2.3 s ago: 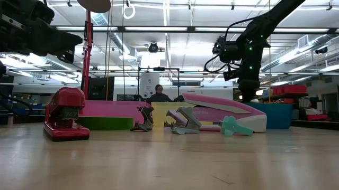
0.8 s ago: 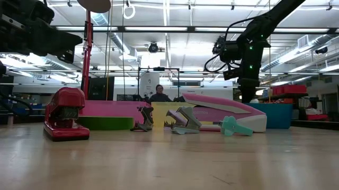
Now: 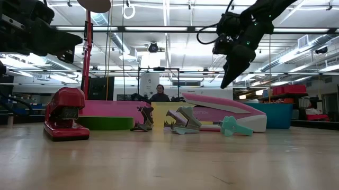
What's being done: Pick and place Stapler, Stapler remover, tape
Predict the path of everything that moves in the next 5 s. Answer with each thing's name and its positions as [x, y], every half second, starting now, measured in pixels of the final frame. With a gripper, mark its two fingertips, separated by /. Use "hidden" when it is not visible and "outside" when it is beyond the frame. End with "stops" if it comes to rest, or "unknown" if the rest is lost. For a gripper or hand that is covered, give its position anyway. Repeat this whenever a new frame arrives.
pink and white stapler: [224, 115] [224, 115] [224, 115] [224, 115] [224, 115] [224, 115] [224, 115] [224, 114] [223, 110] [220, 93] [216, 76]
robot's right gripper: [223, 85]/[221, 88] [222, 78]/[218, 82] [221, 72]/[216, 77] [226, 68]/[219, 75] [218, 68]/[214, 76] [219, 76]/[214, 84] [222, 102]/[217, 106] [224, 114]/[218, 116] [223, 115]/[220, 116] [224, 115]/[220, 115] [219, 83]/[216, 85]

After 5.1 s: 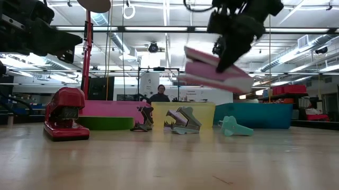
pink and white stapler: [216, 73] [206, 62] [197, 51] [188, 58] [184, 79] [183, 93] [182, 99] [183, 105] hidden hidden hidden
robot's right gripper: [216, 72]/[214, 75] [206, 37]/[206, 40] [200, 41]/[200, 43] [186, 55]/[188, 57] [184, 79]/[186, 80] [182, 93]/[185, 93] [182, 101]/[185, 102] [183, 103]/[186, 103] [180, 102]/[186, 102] [180, 97]/[186, 97] [186, 82]/[190, 84]

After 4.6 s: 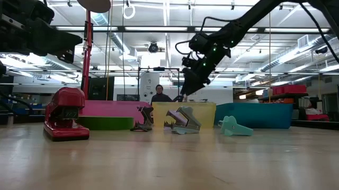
robot's right gripper: [181, 93]/[186, 94] [185, 80]/[189, 82] [190, 80]/[191, 83] [206, 82]/[207, 86] [230, 93]/[227, 101] [237, 101]/[230, 109] [232, 101]/[225, 110] [229, 93]/[224, 101] [229, 92]/[223, 98] [228, 109]/[222, 114] [229, 114]/[223, 119]

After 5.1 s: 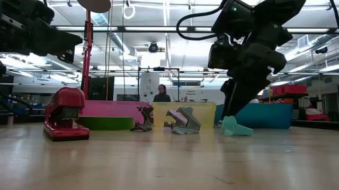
mint green staple remover: [235, 127] [235, 127] [235, 127] [235, 127] [234, 124] [225, 94] [212, 52] [211, 43] [210, 35] [211, 16] [212, 1]
robot's left gripper: [80, 41]/[79, 40] [80, 41]/[79, 40] [80, 41]/[79, 40] [80, 41]/[79, 40] [80, 41]/[79, 40] [80, 41]/[79, 40] [80, 41]/[79, 40] [80, 41]/[79, 40] [81, 25]/[80, 24] [87, 19]/[86, 18] [90, 13]/[88, 9]
robot's right gripper: [229, 115]/[224, 119] [226, 121]/[222, 124] [226, 121]/[223, 124] [225, 122]/[224, 123] [224, 122]/[224, 122] [217, 91]/[217, 91] [209, 38]/[208, 38] [209, 36]/[209, 36] [207, 31]/[207, 31] outside outside

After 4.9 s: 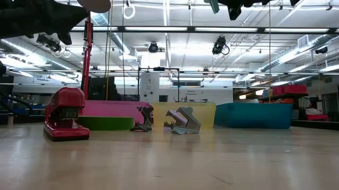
mint green staple remover: [212, 1] [213, 1] [215, 0] [217, 0] stops
robot's left gripper: [89, 13]/[87, 10] [105, 22]/[103, 11] [130, 9]/outside [156, 7]/outside [186, 2]/outside [202, 4]/outside [204, 4]/outside [206, 11]/[208, 5] outside outside [209, 8]/outside

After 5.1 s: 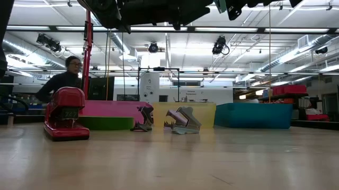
mint green staple remover: [219, 1] [220, 2] [220, 2] [219, 4] [219, 4] [220, 5] [221, 5] [219, 13] [205, 34] [185, 48] [161, 73]
robot's left gripper: [210, 9]/[212, 0] [211, 4]/outside [211, 2]/outside [211, 0]/outside [212, 0]/outside outside [212, 1]/[212, 1] [210, 10]/[210, 10] [199, 34]/[199, 34] [179, 41]/[179, 41] [162, 67]/[162, 67]
robot's right gripper: outside outside outside outside [216, 0]/[216, 0] [216, 0]/[216, 0] outside/[215, 1] outside/[213, 2] [216, 19]/[214, 25] [216, 30]/[216, 32] [218, 37]/[218, 37]

